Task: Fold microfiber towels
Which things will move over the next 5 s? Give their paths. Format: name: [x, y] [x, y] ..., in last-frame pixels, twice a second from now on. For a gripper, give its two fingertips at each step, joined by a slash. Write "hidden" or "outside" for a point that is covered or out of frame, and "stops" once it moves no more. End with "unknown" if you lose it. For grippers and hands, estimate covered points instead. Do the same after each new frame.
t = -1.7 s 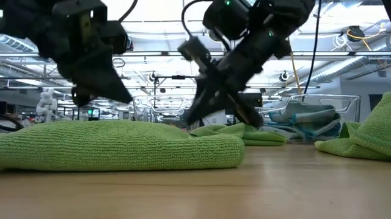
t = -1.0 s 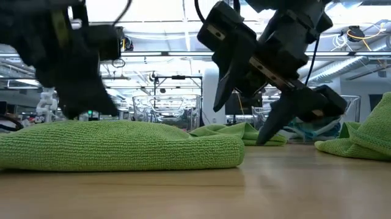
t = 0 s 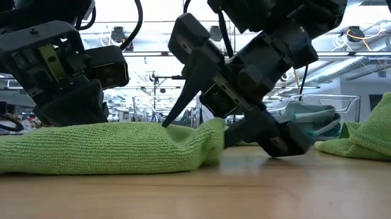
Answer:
green microfiber towel: [109, 149] [114, 143] [120, 138] [124, 133] [127, 133] [135, 134] [145, 134] [163, 131] [177, 119] [175, 121] [170, 119]
robot's left gripper: [111, 167]/[111, 167] [115, 163]/[115, 163] [94, 112]/[94, 111] [54, 133]/[85, 108] [54, 175]/[110, 134] [76, 182]/[106, 157] [101, 168]/[101, 167] [116, 141]/[116, 141] [147, 95]/[147, 95] [147, 99]/[148, 98] [152, 92]/[153, 91]
robot's right gripper: [167, 136]/[196, 166] [175, 159]/[176, 160] [175, 129]/[175, 129] [171, 118]/[171, 118] [169, 115]/[169, 115] [168, 114]/[168, 114] [169, 114]/[170, 115] [216, 102]/[232, 118] [190, 66]/[195, 75] [168, 112]/[170, 104] [166, 110]/[166, 108]

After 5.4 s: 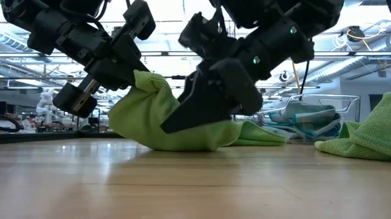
green microfiber towel: [169, 119] [160, 117] [153, 114] [152, 113] [152, 113] [152, 113] [152, 113] [156, 118] [156, 108] [154, 56] [159, 38]
robot's left gripper: [156, 86]/[157, 86] [159, 81]/[165, 73] [81, 82]/[123, 41] [120, 108]/[149, 73] [130, 83]/[157, 50] [133, 85]/[160, 51] [123, 108]/[151, 80] [132, 101]/[135, 99] [135, 75]/[135, 74] [141, 9]/[141, 9] outside
robot's right gripper: [163, 128]/[163, 120] [160, 118]/[160, 117] [160, 118]/[160, 118] [160, 118]/[160, 118] [160, 118]/[161, 118] [161, 119]/[161, 119] [161, 119]/[161, 119] [160, 119]/[161, 119] [187, 54]/[191, 65] outside/[233, 14] outside/[236, 15]

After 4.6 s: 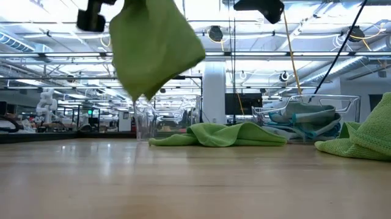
green microfiber towel: [154, 44] [160, 37] [162, 54] [166, 80] [169, 89] [168, 93] [168, 106] [167, 119] [167, 123] [167, 127] [167, 130]
robot's left gripper: outside outside [163, 24]/[163, 24] [159, 55]/[159, 55] [157, 67]/[157, 67] [158, 72]/[158, 72] [166, 97]/[166, 97] [169, 103]/[167, 104] [168, 93]/[163, 99] [171, 68]/[175, 66] [183, 36]/[186, 31]
robot's right gripper: outside/[235, 9] outside/[236, 18] [227, 2]/[237, 21] [230, 5]/[240, 24] [232, 16]/[243, 35] [232, 16]/[242, 34] [234, 17]/[244, 34] [239, 16]/[248, 33] stops

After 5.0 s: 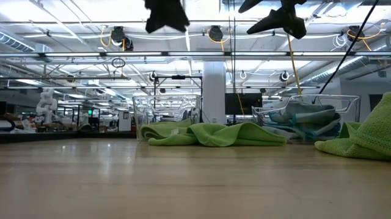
green microfiber towel: [167, 130] [167, 130] [167, 130] [167, 130] [167, 130] [167, 130] [167, 130] [167, 130] [169, 130] [173, 131] [176, 132]
green microfiber towel: [221, 136] [221, 136] [221, 136] [221, 136] [221, 136] [221, 136] [222, 136] [222, 137] [228, 134] [242, 125] [251, 116]
clear plastic bin: [167, 118] [167, 118] [167, 118] [167, 118] [167, 118] [167, 118] [167, 118] [166, 118] [168, 117] [172, 115] [175, 115]
robot's left gripper: [183, 36]/[186, 31] outside outside outside [105, 19]/[105, 16] [119, 31]/[120, 29] [127, 36]/[127, 34] [124, 36]/[125, 34] [124, 37]/[124, 35] [132, 40]/[133, 38] [165, 73]/[165, 72]
robot's right gripper: [239, 15]/[248, 32] outside/[249, 21] outside/[230, 10] [214, 18]/[225, 40] [229, 55]/[234, 68] [234, 92]/[232, 98] [208, 125]/[208, 128] [216, 155]/[216, 154] [222, 136]/[222, 136] [223, 70]/[223, 70] [221, 67]/[221, 67]

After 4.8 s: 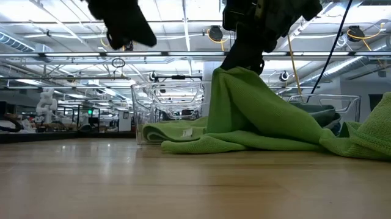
green microfiber towel: [250, 119] [252, 111] [254, 102] [266, 91] [271, 86] [265, 86] [267, 84] [276, 83] [281, 80] [285, 62] [290, 41]
robot's left gripper: [155, 43]/[155, 40] [185, 102]/[185, 102] [196, 108]/[197, 108] [192, 111]/[194, 111] [198, 104]/[199, 103] [188, 26]/[188, 17] [229, 2]/outside outside outside outside [205, 22]/outside
robot's right gripper: [223, 69]/[223, 69] [223, 62]/[223, 62] [234, 42]/[234, 42] outside outside outside outside outside outside outside outside

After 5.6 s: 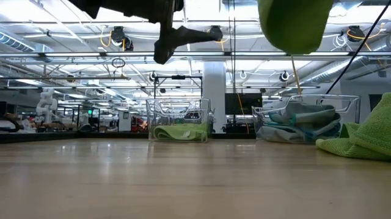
green microfiber towel: [295, 15] [321, 51] [346, 87] [342, 86] [345, 85] [347, 86] [348, 88] [347, 89] [344, 91] [342, 90] [338, 87]
robot's left gripper: [217, 36]/outside [217, 43]/[226, 11] [204, 12]/outside outside outside outside outside outside outside outside [253, 13]/[253, 12]

